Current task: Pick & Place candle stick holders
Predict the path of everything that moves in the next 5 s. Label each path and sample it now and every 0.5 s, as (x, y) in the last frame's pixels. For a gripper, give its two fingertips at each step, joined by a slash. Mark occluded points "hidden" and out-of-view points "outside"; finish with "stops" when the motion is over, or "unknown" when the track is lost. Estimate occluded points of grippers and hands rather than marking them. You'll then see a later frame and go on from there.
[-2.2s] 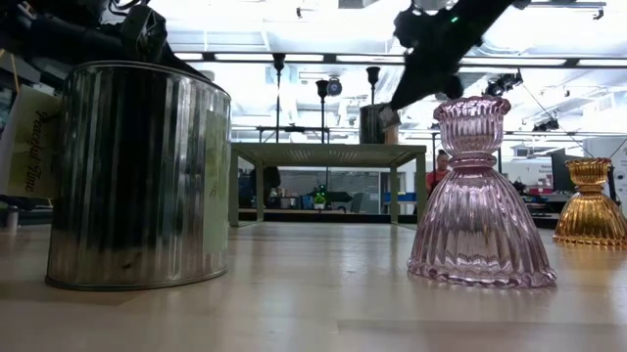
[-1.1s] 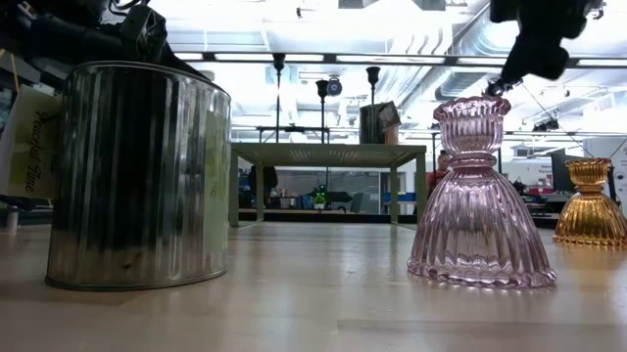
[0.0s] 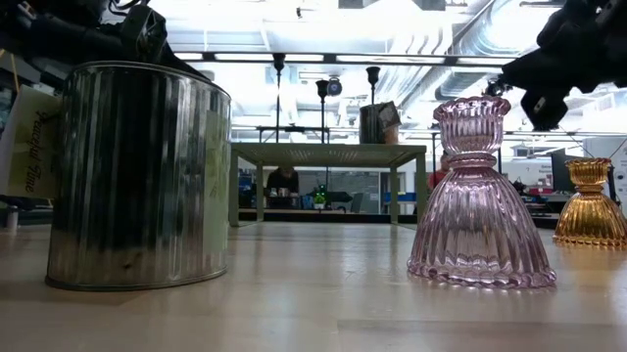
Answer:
robot's left gripper: (210, 89)/(211, 80) (210, 89)/(211, 81) (210, 89)/(211, 81) (210, 89)/(211, 80) (210, 88)/(211, 80) (210, 81)/(209, 71) (207, 84)/(200, 66) (196, 88)/(184, 66) (172, 91)/(155, 62) (135, 101)/(101, 81) (117, 126)/(50, 96)

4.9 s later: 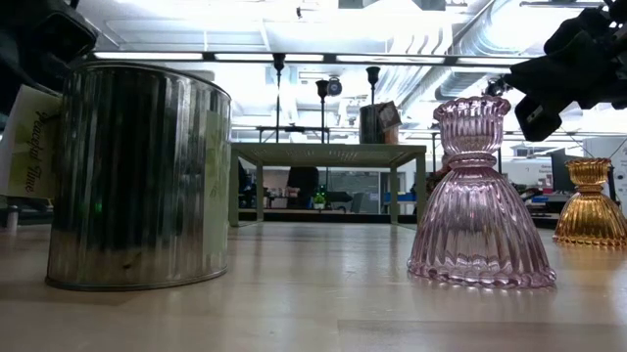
robot's left gripper: (117, 129)/(51, 100) (135, 128)/(87, 105) (132, 161)/(95, 154) (134, 187)/(98, 184) (153, 187)/(125, 184) (161, 180)/(128, 183) (171, 185)/(143, 190) (192, 189)/(169, 190) (209, 193)/(190, 192) (215, 175)/(210, 172) (250, 99)/(257, 79)

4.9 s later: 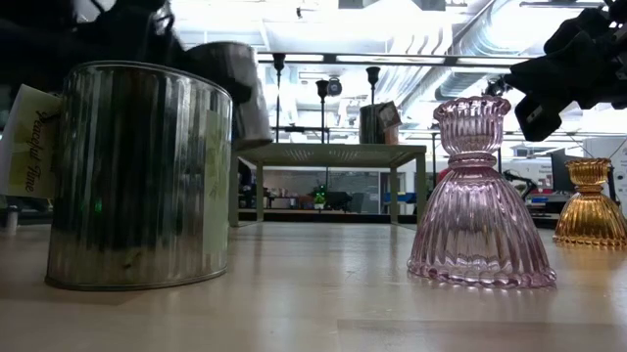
ribbed silver candle jar with tag: (227, 97) (288, 84) (295, 85) (308, 90) (325, 103) (328, 115) (328, 123) stops
robot's left gripper: (242, 108)/(246, 91) (293, 92)/(311, 83) (299, 75)/(327, 68) (297, 94)/(326, 85) (322, 97)/(354, 96) (315, 113)/(349, 113) (314, 121)/(348, 120) (314, 123)/(347, 121) (317, 126)/(350, 123) (319, 132)/(352, 129) (320, 136)/(354, 134)

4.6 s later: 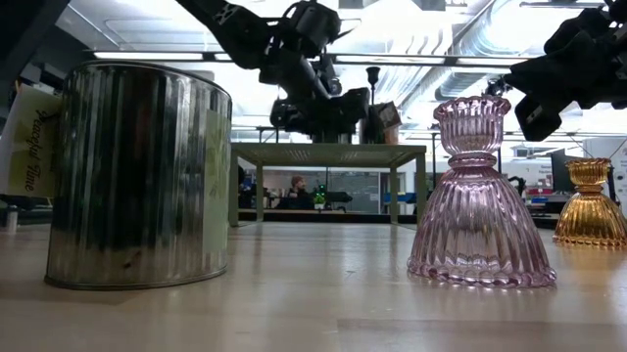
robot's left gripper: (318, 133)/(352, 130) (320, 135)/(354, 134) (318, 132)/(352, 133) (316, 134)/(350, 134) (317, 133)/(351, 134) (327, 138)/(362, 133) (323, 137)/(357, 132) (324, 123)/(359, 120) (316, 130)/(351, 127) (325, 135)/(360, 130) (326, 135)/(361, 130)

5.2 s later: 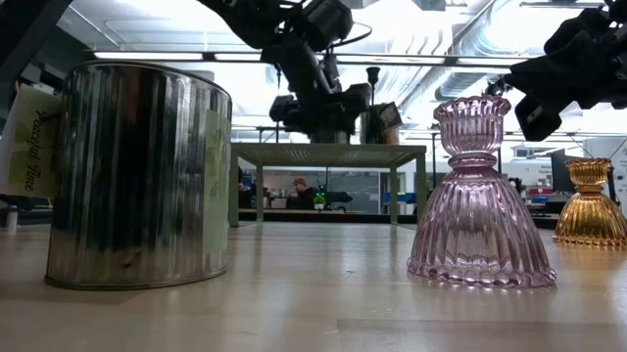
robot's left gripper: (317, 135)/(352, 132) (313, 138)/(349, 137) (313, 135)/(350, 134) (314, 121)/(352, 121) (310, 105)/(348, 104) (312, 89)/(350, 84) (326, 68)/(366, 57) (320, 58)/(359, 40) (322, 45)/(336, 34) (320, 29)/(323, 22) (263, 27)/(262, 19)

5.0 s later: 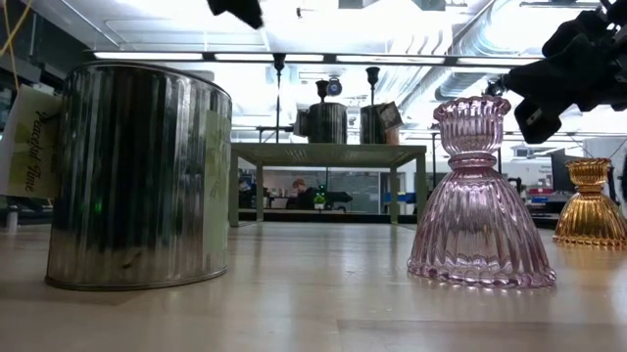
robot's left gripper: (263, 27)/(262, 19) (235, 2)/outside (172, 41)/(162, 27) (166, 66)/(159, 53) (144, 69)/(134, 54) (151, 95)/(127, 50) (167, 120)/(164, 87) (157, 144)/(159, 121) (143, 153)/(143, 140) (141, 164)/(140, 156) (137, 170)/(136, 162)

